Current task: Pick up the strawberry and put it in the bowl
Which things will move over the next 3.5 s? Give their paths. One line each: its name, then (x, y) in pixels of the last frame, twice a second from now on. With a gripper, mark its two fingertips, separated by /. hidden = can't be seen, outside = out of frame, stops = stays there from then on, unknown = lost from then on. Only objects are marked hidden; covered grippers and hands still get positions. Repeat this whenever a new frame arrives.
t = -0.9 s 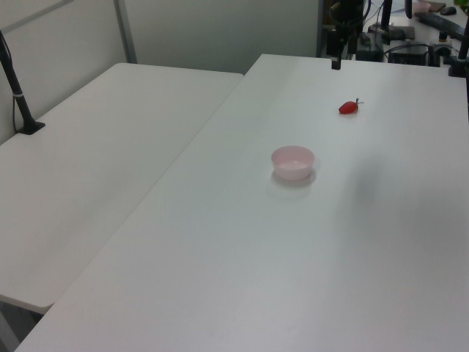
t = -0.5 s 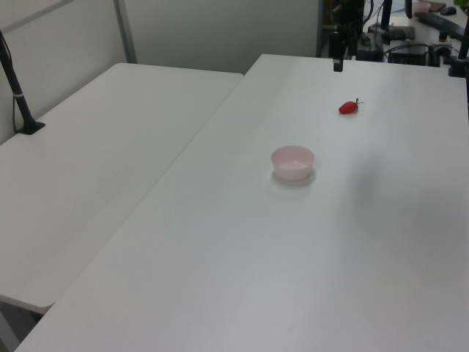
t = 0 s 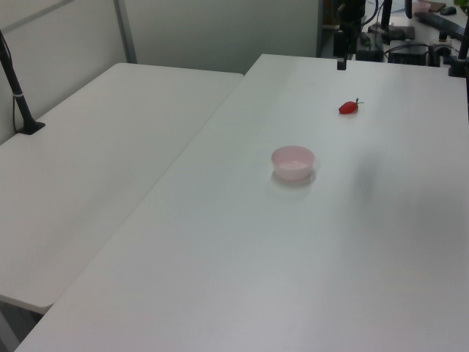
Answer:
red strawberry: (349, 108) (349, 108) (349, 108) (349, 108) (349, 108) (346, 107) (329, 110) (316, 113)
gripper: (352, 54)/(342, 69) (357, 50)/(354, 65) (354, 61)/(353, 75) (352, 88)/(353, 101) (351, 102)/(353, 113) (350, 106)/(351, 113) (335, 105)/(335, 112) (308, 126)/(308, 134)

